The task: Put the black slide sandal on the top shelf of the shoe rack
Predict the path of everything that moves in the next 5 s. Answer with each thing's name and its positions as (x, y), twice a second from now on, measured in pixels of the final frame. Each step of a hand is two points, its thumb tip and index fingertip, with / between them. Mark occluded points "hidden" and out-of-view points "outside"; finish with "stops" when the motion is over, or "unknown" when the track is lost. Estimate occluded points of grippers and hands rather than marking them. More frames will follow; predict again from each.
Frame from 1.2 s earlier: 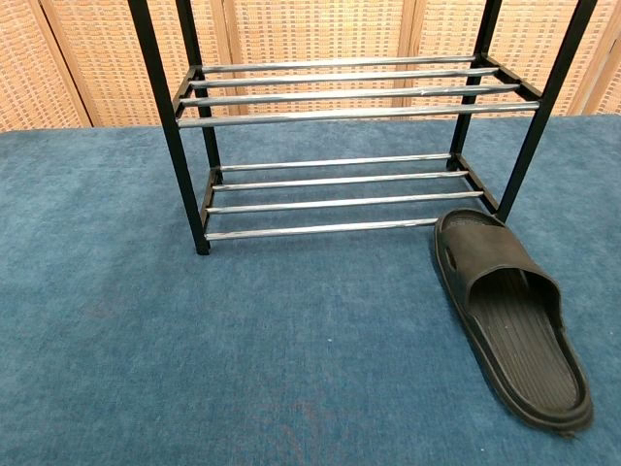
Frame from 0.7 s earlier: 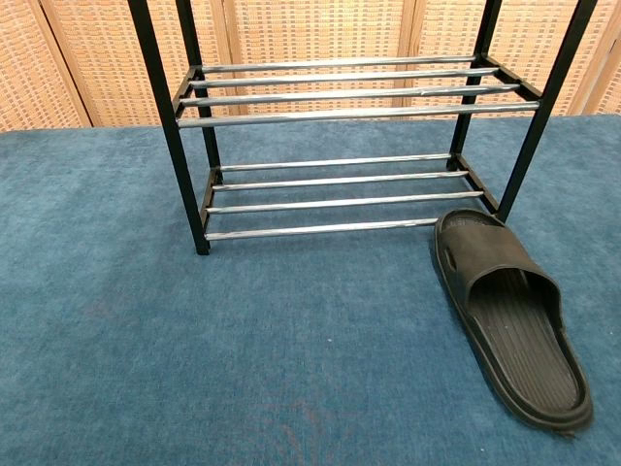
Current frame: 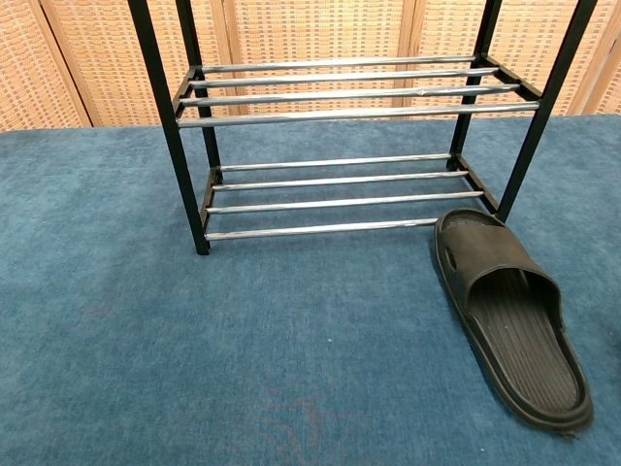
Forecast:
black slide sandal: (510, 317) (510, 317) (451, 320) (451, 320) (451, 320) (451, 320) (454, 323) (464, 322) (491, 294) (484, 211) (429, 119)
five-fingered robot hand: outside (619, 437)/(575, 353) (540, 426)/(468, 345) (525, 429)/(384, 321) (501, 401)/(359, 336) (494, 389)/(357, 344) (493, 389)/(370, 355) (498, 390)/(388, 361) (544, 370)/(410, 347) (554, 291)/(399, 279) (478, 179)/(354, 171)

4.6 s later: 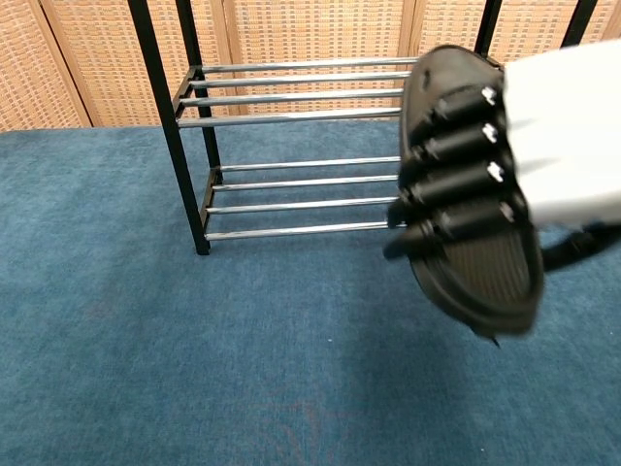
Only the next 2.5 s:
black slide sandal: (468, 184) (419, 103) (403, 62) (406, 49) (404, 41) (404, 60)
five-fingered robot hand: (537, 262)/(385, 253) (464, 159)/(346, 151) (435, 109)/(336, 100) (440, 95)/(344, 87) (449, 88)/(343, 78) (499, 90)/(367, 67)

